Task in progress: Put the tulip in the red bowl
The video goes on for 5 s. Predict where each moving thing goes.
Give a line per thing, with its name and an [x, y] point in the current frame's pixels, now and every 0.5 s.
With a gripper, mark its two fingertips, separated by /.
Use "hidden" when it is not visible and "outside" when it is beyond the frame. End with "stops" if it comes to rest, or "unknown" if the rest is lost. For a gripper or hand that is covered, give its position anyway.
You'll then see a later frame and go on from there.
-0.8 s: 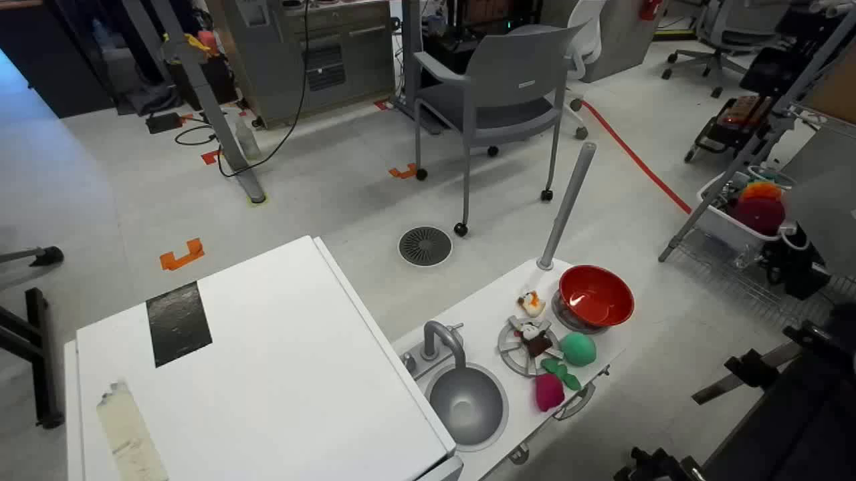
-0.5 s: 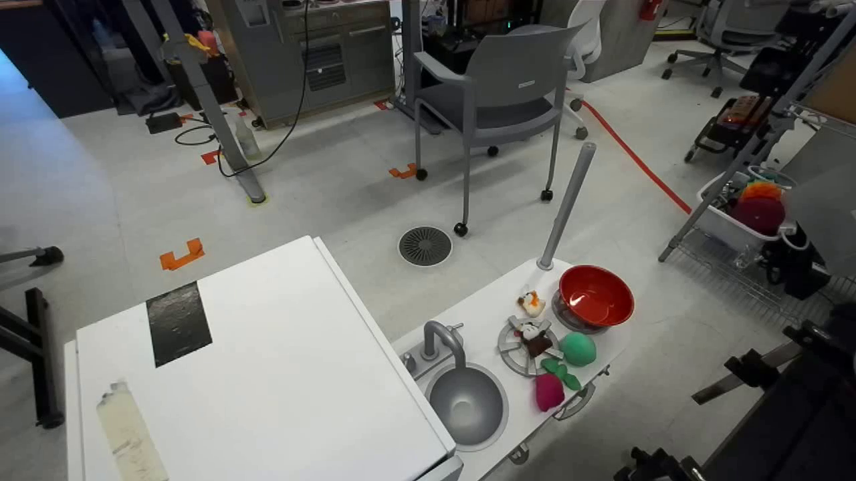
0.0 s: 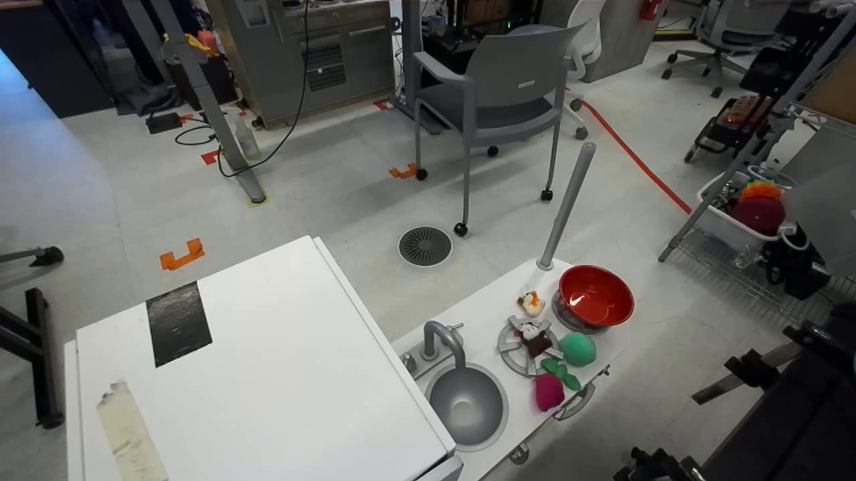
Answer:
magenta plush tulip with green leaves: [555, 385] [555, 385] [555, 385] [555, 385] [555, 385] [555, 385] hidden hidden hidden [561, 356] [594, 316]
gripper: outside outside [711, 251]/[645, 254] [678, 299]/[618, 315] [610, 339]/[560, 355] [581, 381]/[537, 398] [573, 386]/[538, 401] [564, 379]/[552, 384] [547, 399]/[543, 401] [560, 348]/[556, 350] [593, 309]/[588, 310]

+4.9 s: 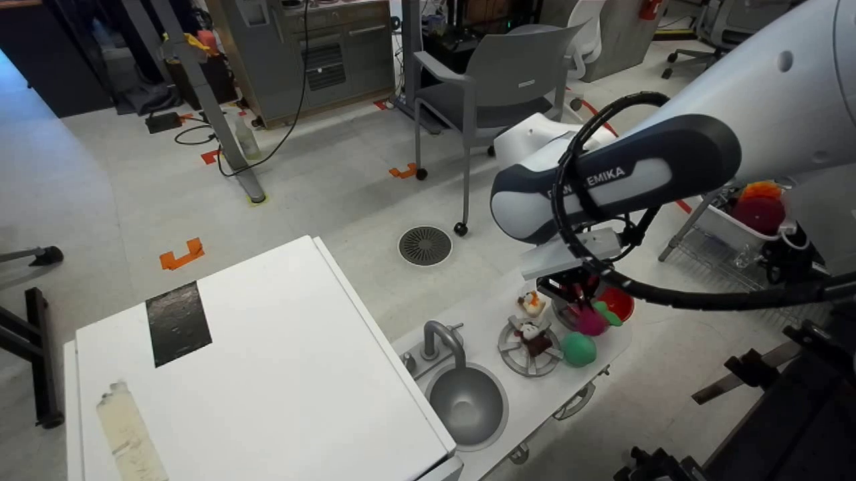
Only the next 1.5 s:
gripper: [592, 313]/[587, 314] [590, 294]/[586, 295] [591, 291]/[587, 291] [611, 294]/[589, 295]

